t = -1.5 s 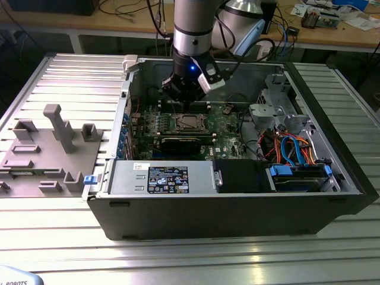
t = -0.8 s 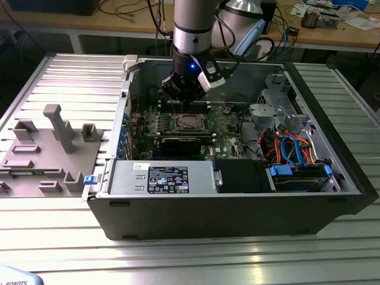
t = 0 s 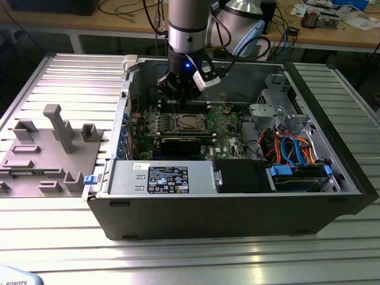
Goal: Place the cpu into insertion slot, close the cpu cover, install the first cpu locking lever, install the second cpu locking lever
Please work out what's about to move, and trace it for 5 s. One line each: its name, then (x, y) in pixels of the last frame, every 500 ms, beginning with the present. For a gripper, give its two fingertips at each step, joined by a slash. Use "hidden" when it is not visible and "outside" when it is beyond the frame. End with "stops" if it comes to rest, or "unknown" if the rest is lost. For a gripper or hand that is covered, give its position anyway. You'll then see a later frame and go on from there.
gripper: (182, 110)/(182, 110) (180, 109)/(180, 109) (171, 107)/(171, 107) (166, 104)/(166, 104) (166, 102)/(166, 102) (166, 100)/(165, 100) (164, 100)/(164, 100) (163, 99)/(163, 99) (161, 98)/(161, 98) (163, 99)/(163, 99) (168, 99)/(168, 99)

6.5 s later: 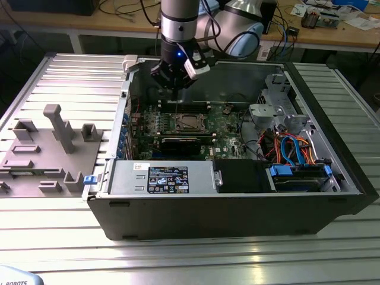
metal CPU locking lever: (177, 107) (182, 108) (186, 108) stops
gripper: (175, 99)/(175, 99) (177, 99)/(177, 99) (177, 99)/(177, 99) (177, 100)/(177, 100) (178, 100)/(178, 100) (180, 101)/(179, 101) (181, 103)/(181, 103) (181, 103)/(181, 103) (181, 104)/(180, 104) (181, 106)/(180, 106) (181, 109)/(180, 109)

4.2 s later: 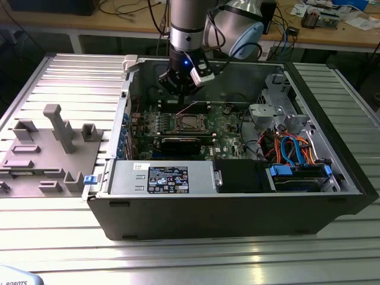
gripper: (181, 105)/(180, 105) (181, 107)/(180, 107) (180, 109)/(180, 109) (182, 110)/(182, 110) (186, 111)/(186, 111) (188, 112)/(188, 112) (190, 112)/(189, 112) stops

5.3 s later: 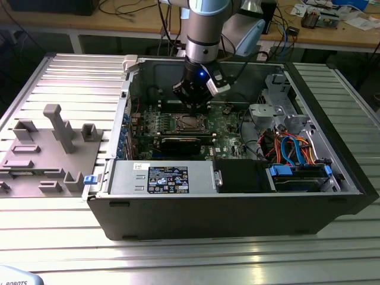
gripper: (193, 113)/(192, 113) (194, 114)/(193, 114) (194, 114)/(194, 114) (194, 113)/(194, 113) (194, 111)/(194, 111) (194, 112)/(194, 112) (195, 115)/(194, 115) (195, 118)/(195, 118) (195, 121)/(195, 121) (195, 121)/(195, 121) (196, 117)/(196, 117)

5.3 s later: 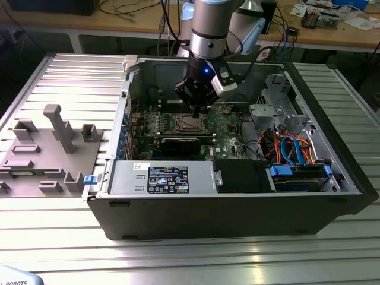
gripper: (196, 116)/(196, 116) (196, 115)/(196, 115) (196, 115)/(196, 115) (196, 115)/(196, 115) (197, 117)/(197, 117) (198, 121)/(198, 121) (198, 125)/(198, 125) (192, 125)/(192, 125) (187, 127)/(186, 127) (183, 129)/(182, 129) (181, 128)/(181, 128)

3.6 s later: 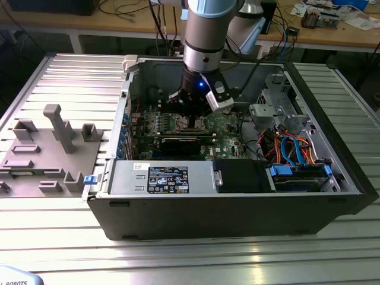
gripper: (191, 126)/(191, 126) (186, 127)/(185, 127) (182, 129)/(182, 129) (181, 128)/(180, 128) (180, 129)/(179, 129) (179, 129)/(179, 129) (178, 130)/(178, 130) (177, 130)/(177, 130) stops

